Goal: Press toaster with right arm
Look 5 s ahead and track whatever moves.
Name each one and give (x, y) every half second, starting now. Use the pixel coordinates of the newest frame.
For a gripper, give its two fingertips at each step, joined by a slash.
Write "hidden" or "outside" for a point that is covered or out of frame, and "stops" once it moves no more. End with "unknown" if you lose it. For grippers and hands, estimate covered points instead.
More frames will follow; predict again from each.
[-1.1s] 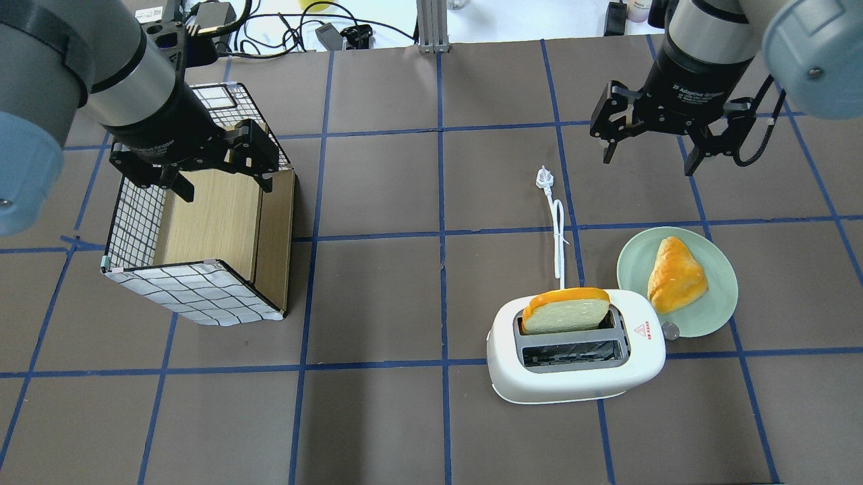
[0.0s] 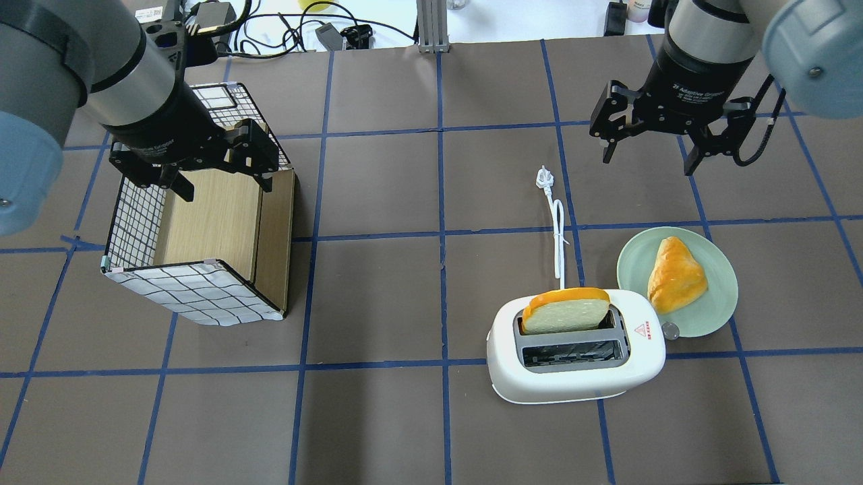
robot's right gripper: (609, 158)/(685, 169) (611, 158)/(686, 169) (611, 158)/(687, 168) (618, 158)/(681, 167) (641, 156)/(661, 158) (691, 162)/(691, 162) (718, 203)/(719, 203) (718, 257)/(718, 257) (699, 299)/(699, 300) (693, 325)/(693, 325) (683, 338)/(683, 338)

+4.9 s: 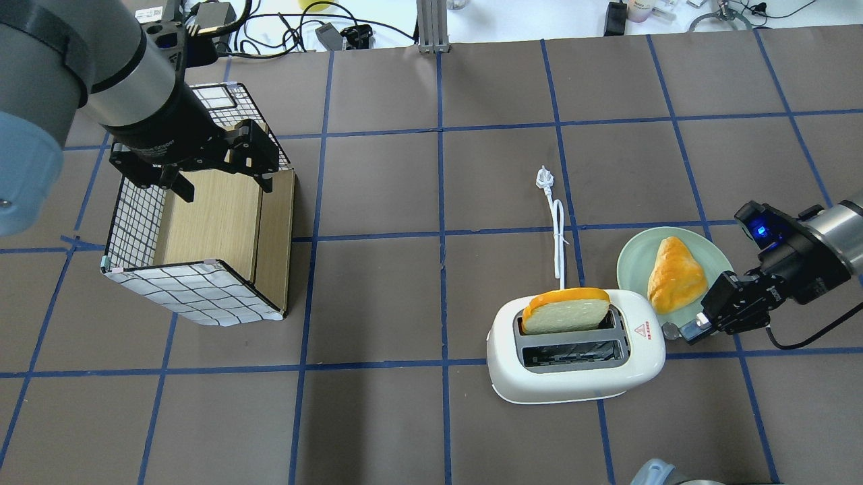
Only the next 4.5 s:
robot's right gripper: (686, 336)/(686, 336) (681, 339)/(681, 340) (678, 339)/(678, 339) (673, 343)/(673, 343) (670, 343)/(671, 343) (686, 334)/(686, 334) (725, 291)/(726, 291) (763, 224)/(805, 245) (734, 160)/(807, 180) (641, 147)/(716, 159)

